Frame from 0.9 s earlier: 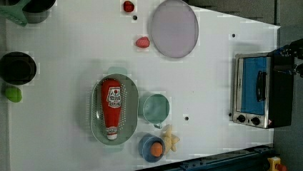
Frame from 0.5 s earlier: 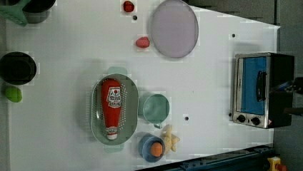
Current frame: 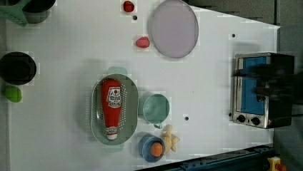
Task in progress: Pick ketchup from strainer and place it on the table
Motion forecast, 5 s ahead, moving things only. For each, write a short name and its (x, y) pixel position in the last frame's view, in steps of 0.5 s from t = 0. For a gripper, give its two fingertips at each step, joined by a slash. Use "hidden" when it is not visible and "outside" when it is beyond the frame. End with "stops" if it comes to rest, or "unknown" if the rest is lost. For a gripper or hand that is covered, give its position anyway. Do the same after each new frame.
red ketchup bottle: (112, 107) (112, 107) (112, 107) (112, 107) (112, 106) (112, 105) (110, 104) (141, 95) (186, 78) (220, 73) (224, 82)
black robot gripper: (233, 74)/(252, 91) (155, 104)/(185, 108) (118, 118)/(149, 120) (104, 117)/(133, 118) (99, 114)/(126, 114) (102, 108)/(121, 108) (101, 107)/(119, 108) (129, 98)/(148, 100) (172, 78)/(191, 84) (209, 70)/(225, 81) (218, 78)/(230, 91)

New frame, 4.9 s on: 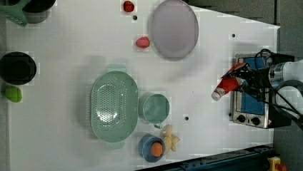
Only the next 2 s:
red ketchup bottle: (231, 80) (202, 85) (199, 85) stops
black robot gripper: (222, 77)/(235, 89) (205, 81)/(214, 97) (213, 81)/(226, 97) (265, 48)/(274, 70) (283, 54)/(289, 79)

